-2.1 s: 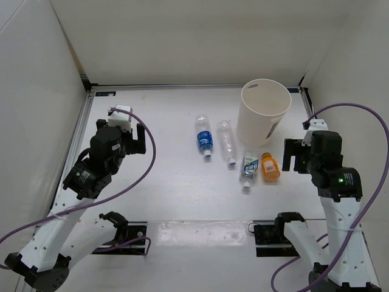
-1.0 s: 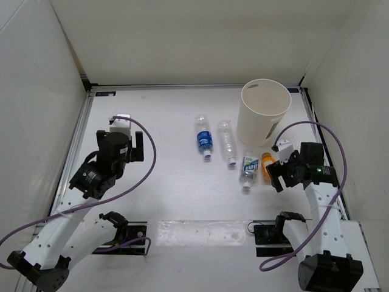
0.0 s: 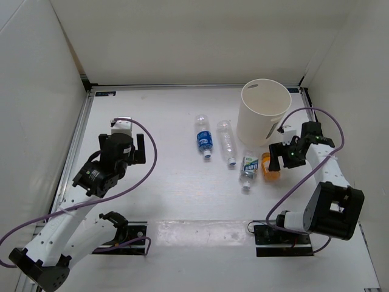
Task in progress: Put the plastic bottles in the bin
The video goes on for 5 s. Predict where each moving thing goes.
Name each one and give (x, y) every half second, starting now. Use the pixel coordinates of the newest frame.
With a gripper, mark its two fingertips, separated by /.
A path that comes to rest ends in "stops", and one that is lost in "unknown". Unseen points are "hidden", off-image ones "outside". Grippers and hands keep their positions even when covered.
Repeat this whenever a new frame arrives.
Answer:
orange bottle: (270, 167) (270, 167) (272, 167) (270, 171) (272, 170) (276, 168) (279, 168) (284, 174) (282, 177) (277, 178) (277, 178)
white bin: (263, 112) (263, 112) (257, 108) (251, 105) stops
robot's left gripper: (116, 149)/(140, 149) (117, 150)/(140, 150) (115, 152)/(138, 152) (112, 154)/(136, 152) (110, 155)/(134, 153) (113, 155)/(136, 152) (115, 154)/(138, 153) (111, 158)/(135, 155) (109, 160)/(133, 156) (109, 161)/(132, 157) (108, 163)/(131, 158)
robot's right gripper: (270, 169)/(287, 166) (267, 168)/(282, 166) (266, 167)/(279, 165) (266, 174)/(278, 171) (270, 174)/(280, 172) (277, 166)/(281, 166) (279, 156)/(294, 157) (276, 166)/(290, 166) (281, 166)/(294, 166) (280, 167)/(293, 165) (274, 174)/(288, 172)

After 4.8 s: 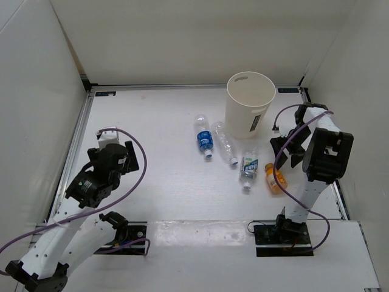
orange bottle: (276, 178) (278, 178) (281, 177) (302, 149) (283, 103) (257, 96) hidden hidden hidden hidden hidden
robot's left gripper: (108, 162)/(132, 157) (107, 163)/(130, 158) (105, 165)/(128, 159) (106, 162)/(129, 157) (122, 141)/(145, 138) (142, 131)/(163, 129) (141, 132)/(162, 129) (128, 136)/(150, 130) (126, 141)/(148, 136) (124, 147)/(146, 142) (115, 156)/(137, 148)
robot's right gripper: (278, 169)/(291, 168) (273, 177)/(286, 176) (275, 186)/(287, 185) (288, 165)/(301, 166) (276, 101)/(292, 94) (248, 88)/(260, 83) (252, 78)/(270, 75) (253, 143)/(269, 141) (248, 157)/(265, 161) (249, 158)/(266, 163) (245, 155)/(260, 160)

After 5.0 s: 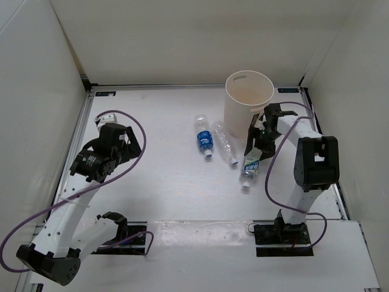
clear bottle with green and white label: (250, 169) (252, 170) (267, 155) (270, 89) (257, 76) hidden hidden hidden hidden hidden hidden
clear bottle with blue label: (204, 136) (204, 136) (204, 136) (204, 136) (204, 136) (204, 136) (204, 136) (204, 136) (198, 130) (206, 65) (225, 55)
robot's left gripper: (115, 156)/(136, 148) (115, 157)/(137, 149) (125, 143)/(146, 137) (147, 127)/(167, 123) (154, 118)/(174, 116) (176, 117)/(194, 115) (188, 127)/(205, 123) (194, 134)/(211, 130) (198, 135)/(208, 131) (190, 63)/(202, 60) (232, 34)/(244, 35)
robot's right gripper: (245, 155)/(259, 159) (248, 159)/(260, 162) (269, 141)/(281, 146) (278, 74)/(292, 74) (252, 68)/(271, 68) (290, 48)/(313, 48) (311, 94)/(334, 99) (316, 103)/(336, 112) (316, 105)/(334, 116) (306, 106)/(322, 117) (299, 106)/(315, 115)

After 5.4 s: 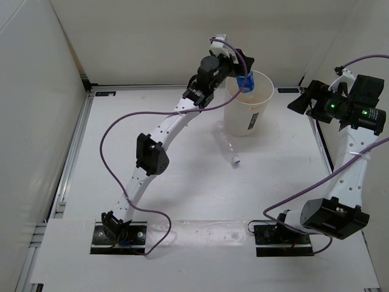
clear bottle with blue label: (244, 76) (249, 95) (253, 108) stops
clear unlabeled bottle: (226, 142) (226, 142) (226, 142) (226, 142) (228, 142) (233, 142) (234, 141) (232, 140) (230, 139) (215, 136) (206, 106)
robot's left gripper: (235, 57)/(253, 59) (201, 43)/(220, 44) (203, 110)/(218, 104) (215, 131)/(229, 121) (219, 140)/(232, 131) (222, 145)/(233, 136) (221, 143)/(232, 133) (216, 138)/(228, 127) (217, 136)/(226, 125) (216, 138)/(223, 130) (195, 91)/(205, 88)
robot's right gripper: (289, 105)/(306, 111) (288, 101)/(303, 109) (286, 104)/(300, 112) (287, 104)/(301, 113) (289, 105)/(304, 113) (289, 107)/(303, 114) (288, 108)/(303, 116) (289, 109)/(304, 117) (290, 109)/(304, 118) (289, 110)/(304, 119) (288, 111)/(301, 120)

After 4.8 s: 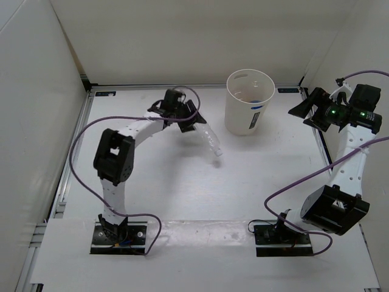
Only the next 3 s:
clear unlabeled bottle: (206, 135) (207, 56) (238, 73) (244, 93) stops
robot's left gripper: (197, 128)/(206, 122) (195, 47)/(206, 48) (229, 58)/(240, 61) (229, 66)/(247, 73) (137, 74)/(160, 75) (103, 143)/(125, 142) unknown
robot's right gripper: (290, 111)/(304, 120) (286, 112)/(299, 120) (286, 112)/(299, 120) (289, 111)/(303, 120) (293, 114)/(309, 123) (283, 116)/(299, 124) unknown

